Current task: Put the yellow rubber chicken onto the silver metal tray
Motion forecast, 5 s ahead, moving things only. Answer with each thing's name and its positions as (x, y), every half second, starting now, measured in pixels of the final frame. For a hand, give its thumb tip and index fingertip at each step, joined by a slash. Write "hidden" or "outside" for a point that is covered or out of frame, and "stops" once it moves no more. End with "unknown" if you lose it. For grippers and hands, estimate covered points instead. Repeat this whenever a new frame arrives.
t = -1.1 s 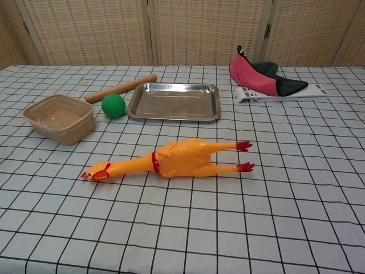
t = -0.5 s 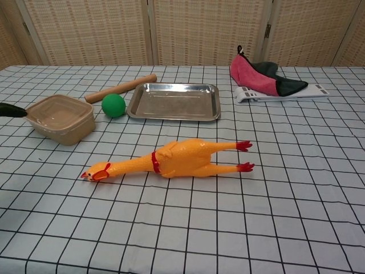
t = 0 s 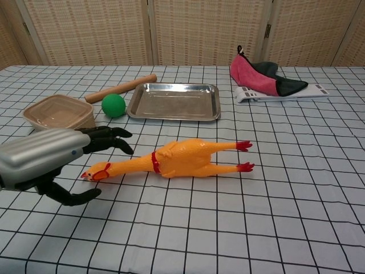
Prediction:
yellow rubber chicken: (173, 160) (173, 160) (173, 160) (176, 160) (180, 155) (182, 146) (177, 138) (174, 125) (175, 118) (177, 128) (179, 131)
left robot hand: (101, 191)/(133, 153) (124, 180)/(151, 146) (132, 176)/(153, 150) (141, 168)/(145, 154) (138, 159)/(138, 147) (133, 150)/(133, 136) (128, 143)/(129, 128) (129, 135)/(127, 118) (129, 132)/(127, 113) (125, 136)/(126, 118) (123, 135)/(126, 118)
right robot hand: outside outside outside outside outside (331, 145)/(301, 78) (257, 158)/(214, 94) (215, 148)/(193, 93) (199, 139)/(190, 89) (210, 150)/(186, 88) (202, 151)/(174, 80)

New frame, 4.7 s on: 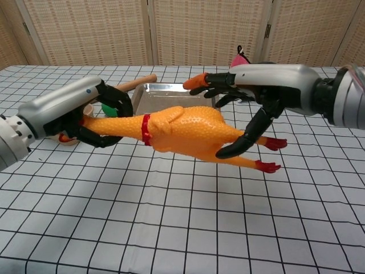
yellow rubber chicken: (178, 133) (180, 129) (181, 128) (191, 133) (177, 145) (189, 112) (179, 79) (177, 87) (181, 92) (174, 98) (169, 100)
green ball: (113, 106) (113, 106) (113, 106) (113, 106) (113, 106) (113, 106) (113, 106) (113, 106) (113, 106) (113, 105) (110, 99)
left robot hand: (122, 136)/(125, 120) (123, 134)/(127, 116) (122, 132)/(125, 115) (118, 128)/(121, 114) (114, 123)/(118, 110) (129, 97)/(133, 83) (129, 69)/(130, 55) (130, 79)/(131, 67) (132, 91)/(141, 60) (127, 100)/(141, 76) (137, 100)/(159, 76)
right robot hand: (216, 155)/(183, 86) (193, 148)/(168, 76) (193, 139)/(175, 92) (204, 140)/(181, 100) (248, 113)/(209, 46) (307, 96)/(267, 31) (320, 107)/(282, 49) (315, 118)/(278, 61) (327, 118)/(285, 58) (343, 111)/(294, 47) (363, 107)/(305, 35)

